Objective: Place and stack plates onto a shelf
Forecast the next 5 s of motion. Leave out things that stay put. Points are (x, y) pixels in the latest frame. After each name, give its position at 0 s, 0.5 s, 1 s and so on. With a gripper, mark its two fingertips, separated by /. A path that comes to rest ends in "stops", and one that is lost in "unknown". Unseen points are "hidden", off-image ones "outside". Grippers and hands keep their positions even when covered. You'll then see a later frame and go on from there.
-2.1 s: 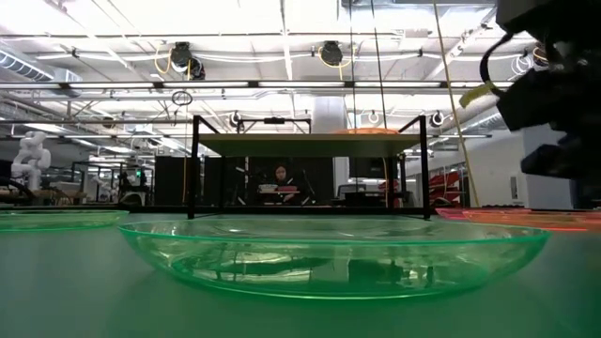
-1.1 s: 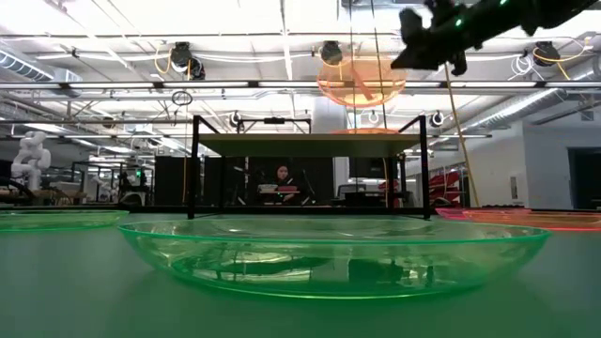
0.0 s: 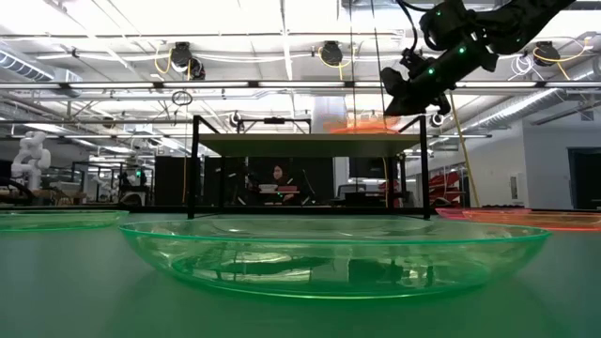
robot's left gripper: outside outside outside outside outside outside (126, 96)/(119, 90) outside outside outside outside
robot's right gripper: (385, 117)/(387, 117) (374, 104)/(381, 108) (364, 100)/(364, 102) (371, 117)/(371, 117) (369, 68)/(369, 68) outside outside outside outside stops

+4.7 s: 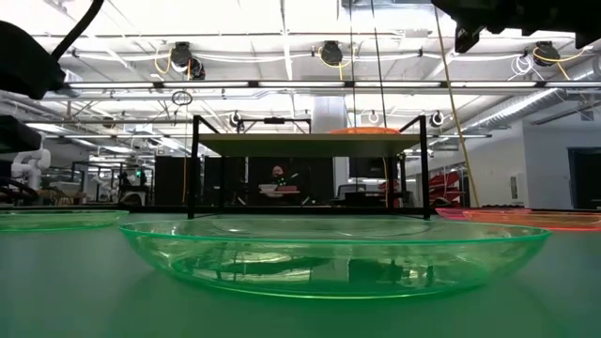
translucent pink plate: hidden hidden hidden hidden hidden hidden (325, 39) (348, 74) (349, 96) (357, 109) (362, 124)
robot's left gripper: outside outside outside outside (89, 88)/(89, 88) (248, 8)/(248, 8) (291, 26)/(292, 25) (329, 50)/(329, 50) (333, 70)/(334, 70) (339, 87)/(340, 86) (340, 97)/(343, 95)
robot's right gripper: outside (431, 2)/(431, 2) (430, 8)/(430, 8) (426, 14)/(426, 14) (425, 13)/(425, 13) (425, 13)/(425, 13) (425, 4)/(425, 4) stops

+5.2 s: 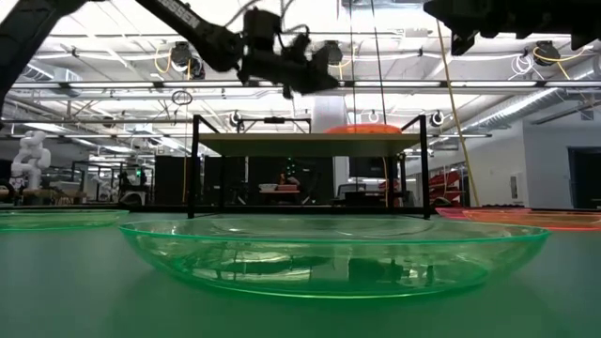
robot's left gripper: (336, 84)/(340, 82) outside outside outside outside stops
robot's right gripper: (423, 8)/(423, 8) (418, 46)/(418, 46) (410, 58)/(410, 58) (462, 142)/(462, 142) (479, 181)/(479, 181) (462, 199)/(463, 198) (460, 201)/(462, 198) (475, 210)/(479, 206) (475, 213)/(478, 210) (475, 211)/(478, 208) (480, 216)/(483, 213)

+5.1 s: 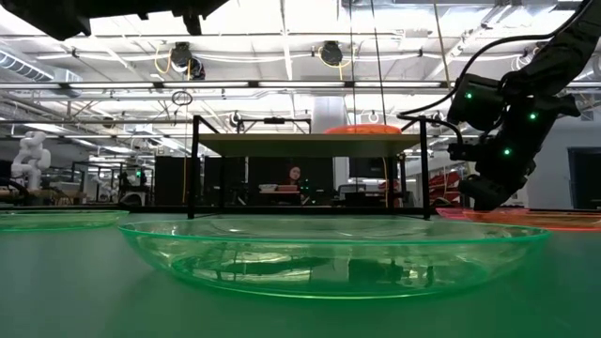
translucent pink plate: (483, 214) (487, 208) (473, 164) (427, 110) (359, 70) (292, 91) (275, 118) (273, 123) (272, 129) stops
robot's left gripper: outside outside outside outside outside outside outside (225, 0)/outside outside (234, 21)/(235, 16) (258, 64)/(259, 61)
robot's right gripper: (481, 216)/(483, 214) (469, 206)/(469, 206) (451, 140)/(451, 140) (416, 71)/(416, 71) (343, 40)/(343, 40) (270, 72)/(270, 72) (254, 97)/(254, 97) (250, 115)/(252, 114) (253, 71)/(258, 70) outside (379, 28)/(381, 30)

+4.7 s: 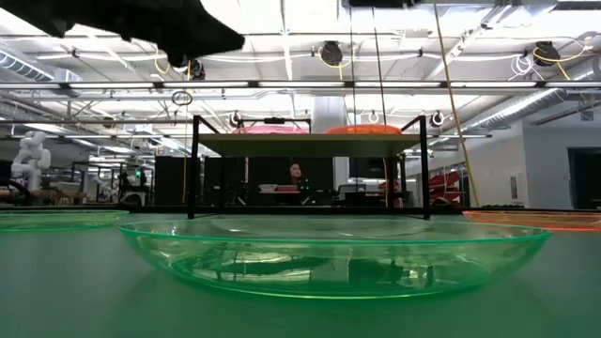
translucent green plate: (334, 255) (334, 255) (334, 255) (334, 255) (334, 255) (334, 255) (334, 255) (334, 255) (334, 259) (285, 227) (353, 104)
robot's left gripper: (244, 44)/(246, 39) (263, 70)/(262, 64) (239, 88)/(236, 78) (248, 106)/(243, 95) (260, 175)/(256, 163) (248, 183)/(242, 169) (254, 186)/(250, 174) (264, 193)/(262, 182) (261, 228)/(259, 219) (272, 240)/(271, 237) (329, 145)/(329, 144)
robot's right gripper: (350, 3)/(352, 5) (391, 32)/(393, 34) (400, 11)/(402, 15) (402, 13)/(403, 17) (402, 20)/(403, 24) (402, 24)/(403, 28) (402, 24)/(403, 28) (402, 24)/(403, 28) (402, 29)/(403, 33) stops

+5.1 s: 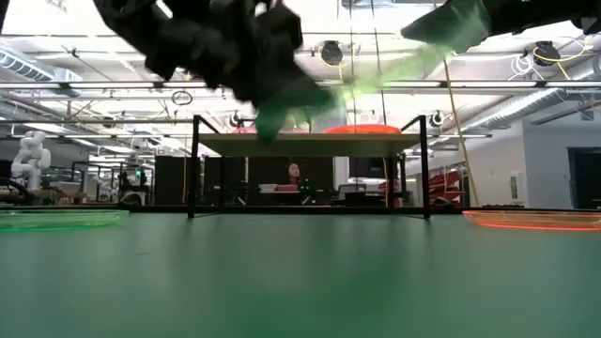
translucent green plate: (374, 75) (337, 91) (300, 107) (271, 123) (271, 130) stops
translucent orange plate: (535, 220) (535, 220) (535, 220) (535, 220) (535, 220) (535, 220) (535, 220) (534, 220) (534, 220) (533, 220) (515, 219)
robot's left gripper: (334, 107)/(334, 106) (282, 52)/(282, 52) (249, 100)/(250, 99) (248, 101)/(255, 99) (239, 19)/(244, 12) outside outside outside outside stops
robot's right gripper: (403, 30)/(403, 34) (403, 31)/(403, 34) (403, 33)/(403, 36) (403, 35)/(404, 38) (407, 56)/(408, 58) (413, 73)/(413, 74) (471, 185)/(466, 184) (519, 228)/(513, 226) (501, 194)/(497, 194) (512, 199)/(505, 199) (517, 225)/(512, 222)

